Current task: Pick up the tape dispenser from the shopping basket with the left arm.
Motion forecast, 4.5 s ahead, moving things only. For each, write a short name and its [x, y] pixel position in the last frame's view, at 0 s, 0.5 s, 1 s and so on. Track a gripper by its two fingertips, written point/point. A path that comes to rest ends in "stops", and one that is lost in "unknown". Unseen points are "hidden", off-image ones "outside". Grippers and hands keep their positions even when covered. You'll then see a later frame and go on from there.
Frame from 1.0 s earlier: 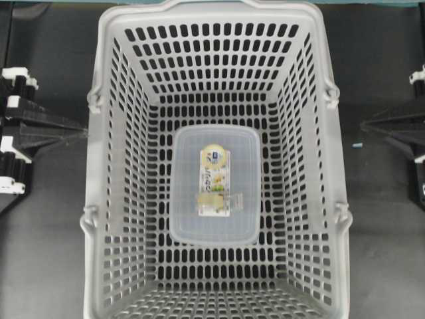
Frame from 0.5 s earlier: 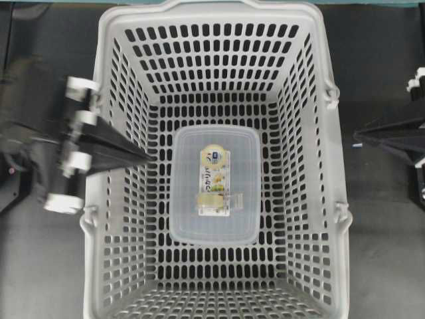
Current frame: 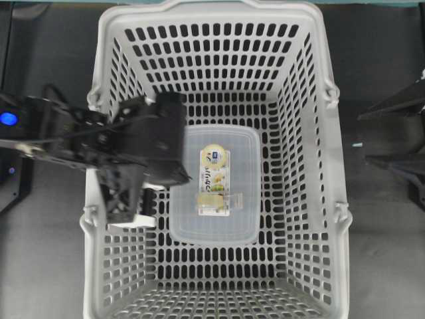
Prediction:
left gripper: [191, 168]/[191, 179] [211, 158]/[205, 198] [217, 154]/[210, 198] [222, 151]/[215, 198] [228, 148]/[220, 196] [230, 151]/[222, 197] [224, 153]/[217, 198] [220, 153]/[213, 198] stops
right gripper: [358, 118]/[365, 159] [362, 116]/[369, 158] [365, 116]/[371, 158] [368, 116]/[374, 158] [369, 116]/[376, 158] [369, 116]/[376, 158] [369, 117]/[375, 159] [368, 118]/[374, 160] stops

